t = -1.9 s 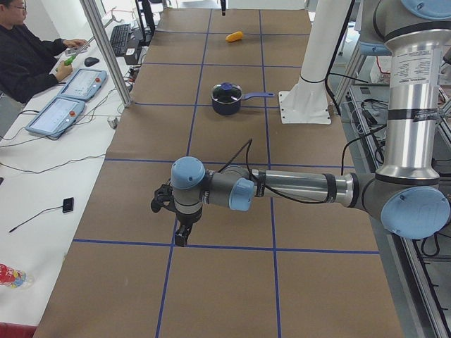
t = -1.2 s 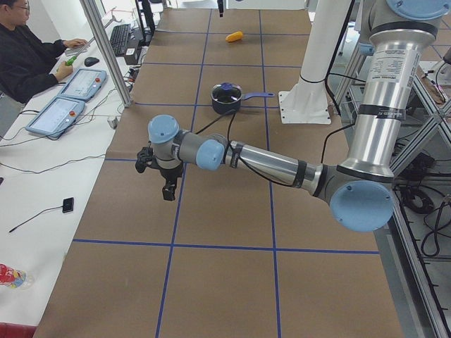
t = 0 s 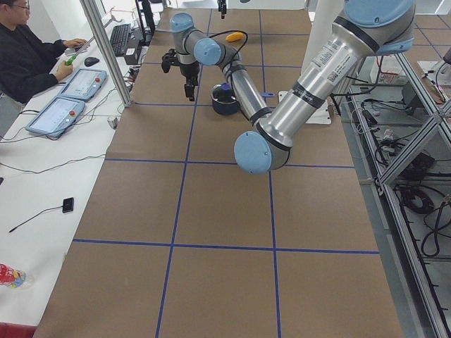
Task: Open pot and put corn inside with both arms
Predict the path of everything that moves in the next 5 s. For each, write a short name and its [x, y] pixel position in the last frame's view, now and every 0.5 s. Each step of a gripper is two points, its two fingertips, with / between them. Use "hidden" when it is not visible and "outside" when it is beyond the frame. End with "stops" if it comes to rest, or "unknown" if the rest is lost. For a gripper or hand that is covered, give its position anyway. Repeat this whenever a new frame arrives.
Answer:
robot's left gripper: [192, 101]/[196, 87] [206, 90]/[210, 78] [215, 86]/[219, 75] [219, 88]/[224, 77] [222, 89]/[226, 79] stops
robot's right gripper: [223, 18]/[220, 11] [229, 23]/[225, 18] [236, 26]/[231, 21] [239, 31]/[233, 26] [239, 33]/[234, 28] [239, 34]/[234, 29] [240, 36]/[236, 32] [240, 37]/[236, 34] [241, 37]/[237, 35] [239, 37]/[236, 35] [234, 39]/[231, 37]

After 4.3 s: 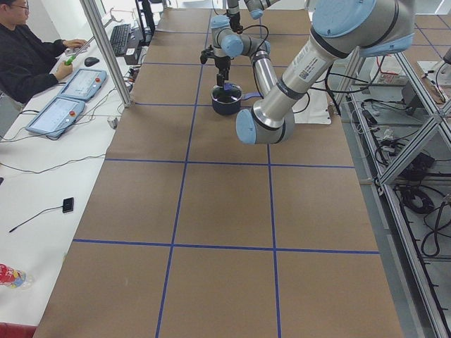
glass lid with blue knob: [227, 92] [227, 92] [227, 92] [227, 92] [227, 92] [227, 92] [227, 92] [224, 90] [220, 90] [212, 93] [202, 106]
robot's left gripper: [222, 91]/[227, 81] [222, 90]/[227, 80] [221, 91]/[226, 81] [224, 92]/[228, 82] [226, 92]/[230, 83] [226, 93]/[230, 84] [226, 93]/[229, 86] [226, 92]/[229, 85] [221, 89]/[223, 82] [211, 93]/[214, 86] [201, 106]/[206, 98]
robot's right gripper: [240, 37]/[237, 35] [237, 38]/[233, 36] [232, 39]/[229, 38] [232, 40]/[228, 38] [232, 39]/[228, 38] [232, 39]/[228, 38] [232, 39]/[228, 38] [231, 40]/[227, 38] [228, 40]/[224, 38] [224, 49]/[221, 47] [227, 62]/[224, 60]

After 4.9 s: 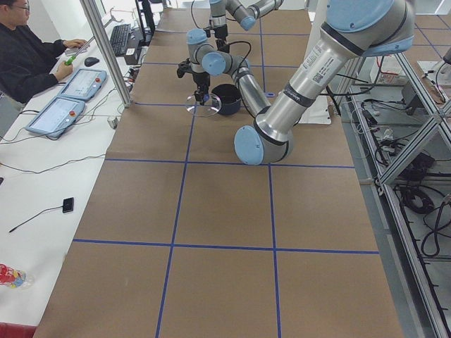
glass lid with blue knob: [203, 104] [198, 122] [193, 141] [192, 155] [195, 166] [199, 173] [202, 176] [204, 177] stops
yellow corn cob: hidden hidden [223, 82] [227, 97] [229, 102] stops
robot's left gripper: [202, 105]/[206, 97] [194, 121]/[200, 113] [189, 143]/[196, 134] [190, 157]/[197, 148] [192, 167]/[199, 158] [196, 176]/[203, 166] [200, 178]/[206, 168] [202, 178]/[208, 169] [203, 179]/[210, 169] [201, 179]/[211, 165] [195, 171]/[205, 156]
robot's right gripper: [226, 61]/[223, 59] [230, 74]/[227, 71] [233, 83]/[230, 80] [234, 85]/[228, 81] [231, 81]/[223, 75] [224, 76]/[217, 70] [223, 75]/[216, 70] [223, 75]/[217, 70] [223, 76]/[217, 70] [222, 74]/[215, 69] [211, 66]/[206, 60]

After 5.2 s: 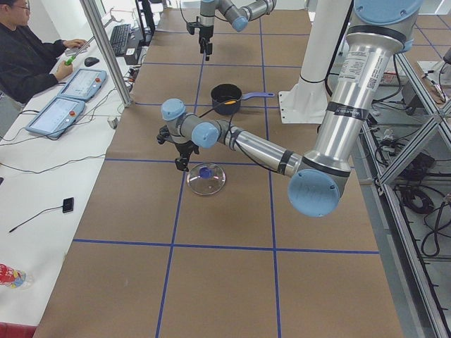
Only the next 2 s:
robot's left gripper: [187, 170]/[197, 155] [176, 179]/[187, 162] [172, 200]/[184, 182] [179, 220]/[191, 200] [188, 231]/[199, 210]
robot's right gripper: [207, 61]/[202, 54] [202, 48]/[197, 41] [202, 36]/[199, 28] [206, 18]/[206, 11] [216, 6]/outside

